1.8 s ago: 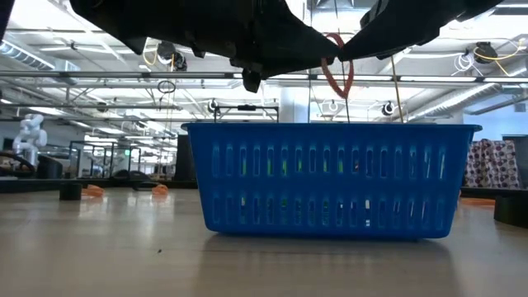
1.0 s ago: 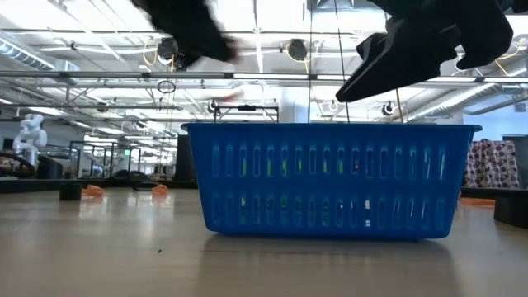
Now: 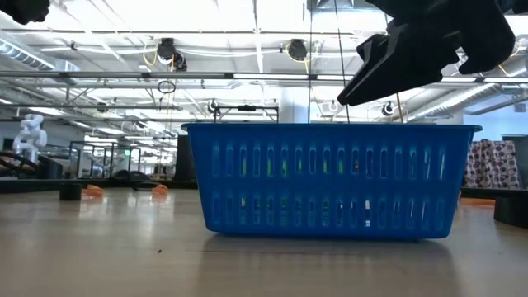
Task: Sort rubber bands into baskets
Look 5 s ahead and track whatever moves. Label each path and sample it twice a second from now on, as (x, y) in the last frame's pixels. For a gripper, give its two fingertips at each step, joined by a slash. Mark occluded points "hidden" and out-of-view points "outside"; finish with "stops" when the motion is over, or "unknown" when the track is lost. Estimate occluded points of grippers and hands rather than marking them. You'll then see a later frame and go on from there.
orange rubber band: hidden hidden hidden hidden hidden hidden hidden (332, 90) (330, 96) (323, 98) (323, 92)
robot's left gripper: outside outside outside outside outside outside (134, 54)/(130, 50) (255, 70)/(262, 61) (307, 95)/(314, 82) (311, 86)/(317, 72) (312, 84)/(315, 77)
robot's right gripper: (348, 102)/(340, 101) (370, 115)/(360, 112) (414, 120)/(412, 121) (425, 165)/(421, 163) (429, 203)/(420, 198) (409, 189)/(409, 189) (369, 153)/(369, 153) (319, 85)/(319, 85) (318, 96)/(318, 96) (314, 87)/(314, 87) (310, 81)/(310, 81)

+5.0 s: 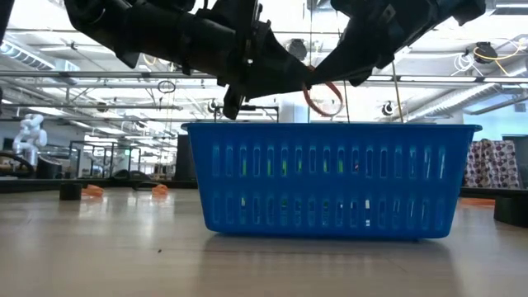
orange rubber band: (323, 92) (302, 122) (73, 66) hidden hidden hidden hidden hidden hidden hidden hidden
robot's left gripper: (312, 84)/(315, 77) (297, 116)/(297, 115) (38, 64)/(38, 63) outside outside (124, 118)/(114, 116) (189, 128)/(180, 128) (178, 146)/(168, 146) (181, 145)/(172, 144) (193, 136)/(184, 134) (269, 72)/(266, 65)
robot's right gripper: (310, 81)/(310, 81) (305, 110)/(303, 111) (314, 117)/(309, 119) (329, 131)/(323, 133) (335, 136)/(328, 138) (370, 111)/(371, 111) (424, 165)/(431, 161) (459, 194)/(464, 190) (465, 196)/(465, 196) (460, 162)/(460, 162) (406, 115)/(406, 115)

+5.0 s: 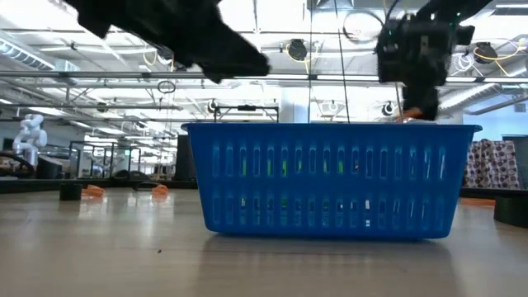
orange rubber band: (407, 116) (380, 91) (364, 69) (362, 61) (359, 56) (354, 52) (327, 52) (248, 44) (138, 25) (73, 14) hidden
robot's left gripper: (269, 72)/(266, 65) (339, 68)/(342, 74) (346, 49)/(354, 76) (346, 57)/(352, 87) (350, 42)/(354, 75) (348, 58)/(349, 67) (330, 46)/(331, 46) outside outside outside outside
robot's right gripper: (406, 115)/(406, 115) (364, 65)/(364, 65) (360, 60)/(360, 60) (350, 47)/(350, 47) (349, 47)/(349, 47) (344, 40)/(344, 40) (355, 53)/(355, 53) (358, 50)/(351, 65) (354, 26)/(342, 41) (332, 91)/(316, 99) (297, 93)/(289, 95)

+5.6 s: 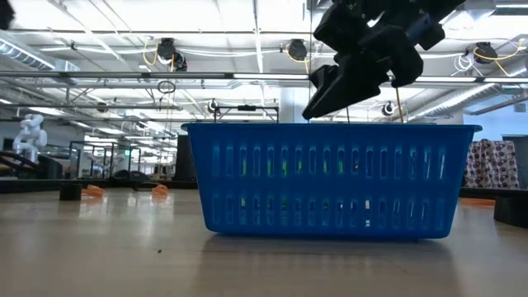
orange rubber band: (160, 190) (160, 190) (160, 190) (160, 190) (160, 190) (136, 183) (74, 167) hidden hidden hidden hidden
robot's left gripper: outside (64, 106)/(58, 103) (143, 159)/(149, 161) (158, 175)/(167, 174) (155, 194)/(163, 194) (168, 180)/(169, 180) (78, 148)/(78, 148) outside outside outside outside
robot's right gripper: (312, 114)/(304, 116) (308, 118)/(302, 118) (308, 126)/(303, 123) (315, 132)/(309, 129) (315, 132)/(309, 129) (315, 132)/(309, 129) (315, 132)/(310, 131) (314, 131)/(310, 131) (313, 136)/(309, 134) (358, 140)/(352, 139) (370, 145)/(365, 144)

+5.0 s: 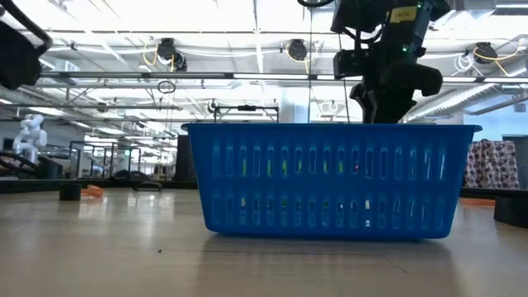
robot's left gripper: outside outside (121, 116)/(115, 113) (224, 94)/(224, 94) (228, 85)/(227, 86) (236, 94)/(234, 95) (231, 113)/(229, 113) (244, 125)/(242, 127) (270, 116)/(269, 122) (280, 119)/(279, 128) (278, 126)/(277, 133)
robot's right gripper: (370, 145)/(365, 144) (377, 147)/(371, 146) (323, 143)/(323, 144) (306, 186)/(308, 185) (309, 199)/(312, 198) (304, 172)/(304, 172) (297, 136)/(297, 136) (294, 134)/(294, 134) (291, 132)/(291, 132) (287, 129)/(287, 129) (283, 123)/(283, 123)

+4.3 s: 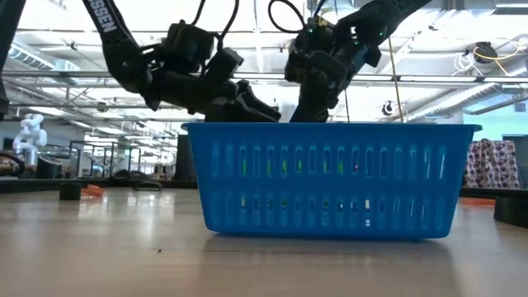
robot's left gripper: (280, 117)/(277, 126) (279, 124)/(277, 133) (278, 127)/(277, 134) (277, 130)/(277, 130) (255, 116)/(255, 116) (107, 86)/(107, 86) outside outside outside outside (43, 70)/(16, 44)
robot's right gripper: (288, 130)/(288, 130) (285, 125)/(285, 125) (282, 123)/(282, 123) (279, 121)/(279, 121) (288, 129)/(288, 134) (296, 120)/(293, 130) (387, 130)/(377, 140) outside/(524, 145) outside outside outside

